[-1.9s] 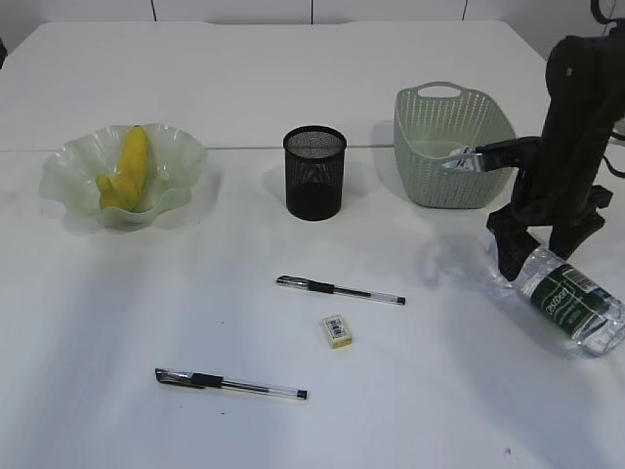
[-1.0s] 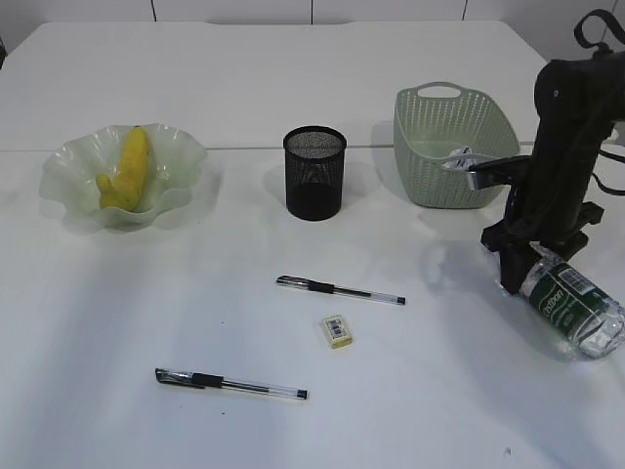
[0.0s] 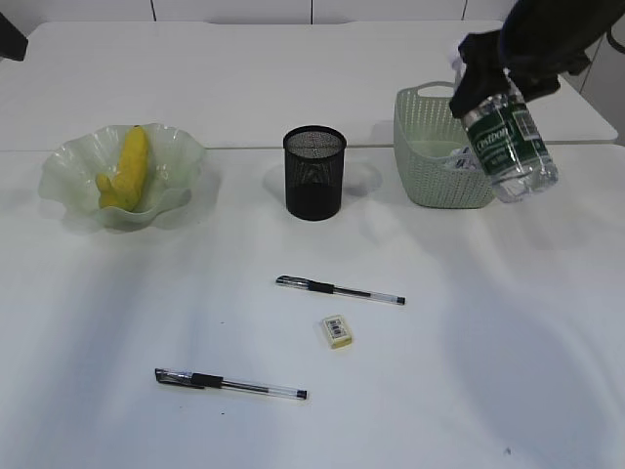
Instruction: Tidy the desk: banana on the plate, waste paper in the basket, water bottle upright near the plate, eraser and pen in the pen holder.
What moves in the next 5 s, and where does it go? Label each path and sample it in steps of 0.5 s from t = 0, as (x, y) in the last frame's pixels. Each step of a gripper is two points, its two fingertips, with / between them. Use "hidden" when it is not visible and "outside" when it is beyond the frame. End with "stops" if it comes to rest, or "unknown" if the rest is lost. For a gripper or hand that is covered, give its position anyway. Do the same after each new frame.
clear water bottle with green label: (498, 132) (437, 71) (372, 19) (299, 14) (293, 12) (287, 10) (286, 10) (282, 12) (281, 16) (268, 15) (254, 15)
robot's left gripper: outside/(6, 39) (27, 16)/(45, 7) (32, 14)/(50, 5) outside outside outside outside outside outside outside outside
robot's right gripper: (460, 117)/(486, 117) (389, 14)/(408, 24) outside outside outside outside outside outside outside outside outside

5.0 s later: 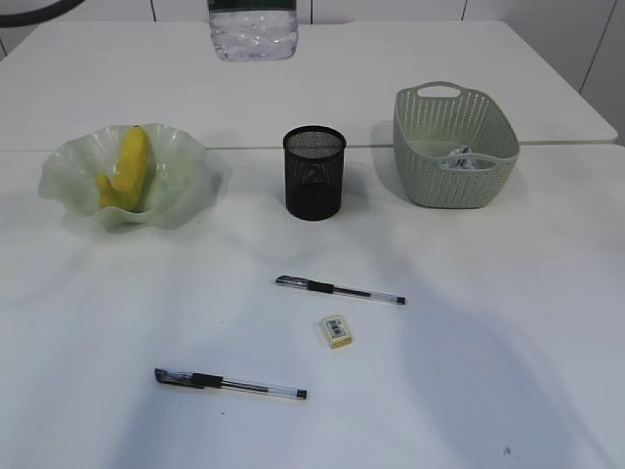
clear water bottle with green label: (253, 15) (253, 15) (252, 15) (252, 15) (252, 16) (252, 17) (251, 18) (252, 19) (249, 21) (235, 21) (218, 18)

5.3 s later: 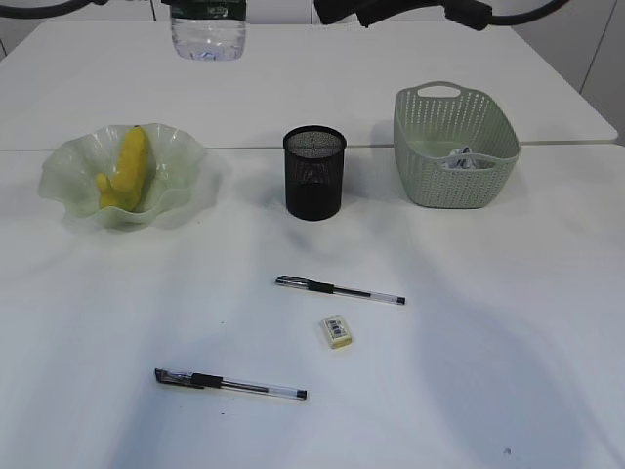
clear water bottle with green label: (208, 16) (194, 14) (144, 17) (102, 17) (72, 17) (57, 32) (54, 61) (48, 106) (54, 155) (64, 199) (76, 228)
robot's left gripper: outside outside outside outside outside (61, 5)/(69, 12) (65, 60)/(74, 69) (58, 120)/(71, 129) (64, 178)/(80, 188) (74, 218)/(90, 228) (84, 237)/(99, 249)
robot's right gripper: (323, 18)/(354, 20) (341, 35)/(372, 30) (352, 46)/(383, 38) (353, 47)/(384, 38) (353, 50)/(384, 42) (352, 53)/(383, 45) (350, 59)/(381, 51) (347, 87)/(377, 79) (360, 95)/(390, 82) (360, 93)/(389, 79) (360, 91)/(389, 76)

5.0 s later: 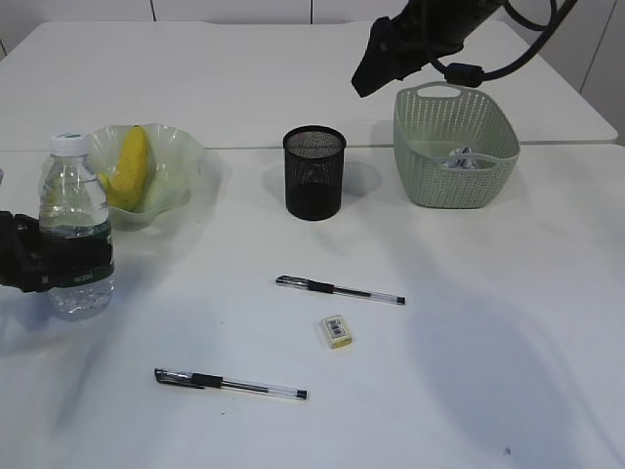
clear water bottle with green label: (76, 228) (77, 209) (87, 217) (89, 213) (99, 210) (121, 205) (123, 206) (122, 207) (122, 207) (119, 208) (112, 211)
robot's left gripper: (84, 237)/(99, 249) (84, 218)/(98, 232) (95, 225)/(108, 238) (98, 219)/(110, 234) (99, 218)/(111, 237) (131, 208)/(141, 228) (132, 211)/(142, 231) (131, 213)/(142, 232) stops
robot's right gripper: (360, 91)/(389, 76) (361, 92)/(390, 76) (359, 113)/(386, 97) (356, 115)/(384, 99) (356, 114)/(384, 99) (356, 114)/(384, 99) (356, 114)/(384, 98) (356, 114)/(384, 98) (356, 114)/(384, 98) (357, 114)/(385, 98) (363, 116)/(391, 99)

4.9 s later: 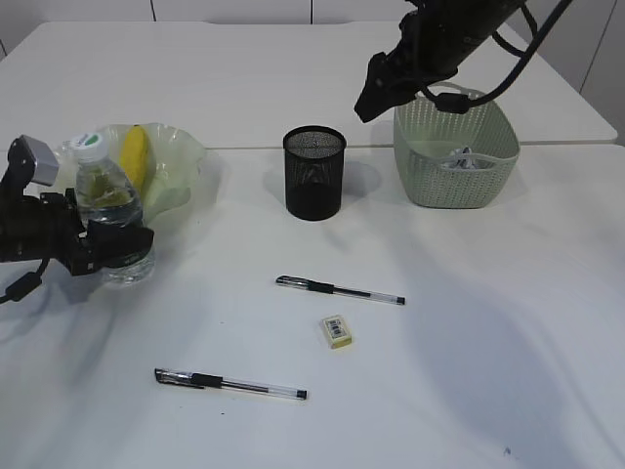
robot's left gripper: (126, 212)/(142, 234) (128, 209)/(144, 230) (132, 200)/(148, 223) (122, 162)/(140, 188) (115, 126)/(135, 154) (112, 105)/(131, 130) (107, 93)/(126, 115) outside/(58, 21) outside outside outside
robot's right gripper: (363, 117)/(390, 99) (364, 113)/(392, 95) (367, 114)/(394, 95) (368, 114)/(396, 95) (369, 115)/(397, 96) (370, 115)/(397, 96) (367, 114)/(395, 96) (364, 113)/(392, 95) (352, 118)/(380, 104) (346, 125)/(375, 117) (331, 124)/(363, 120)

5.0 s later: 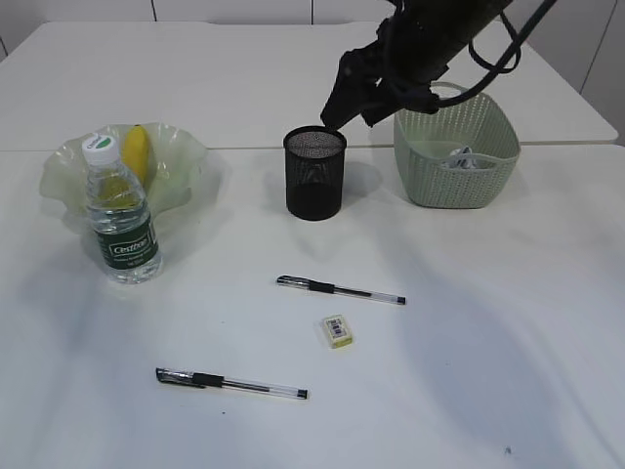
robot's right gripper: (329, 126)/(361, 122) (327, 144)/(358, 132) (310, 149)/(342, 137) (304, 204)/(341, 193) (303, 202)/(344, 197) (324, 239)/(367, 232) (315, 286)/(360, 275) (321, 327)/(366, 313) (317, 322)/(362, 307) (319, 340)/(363, 325) (315, 339)/(360, 324)

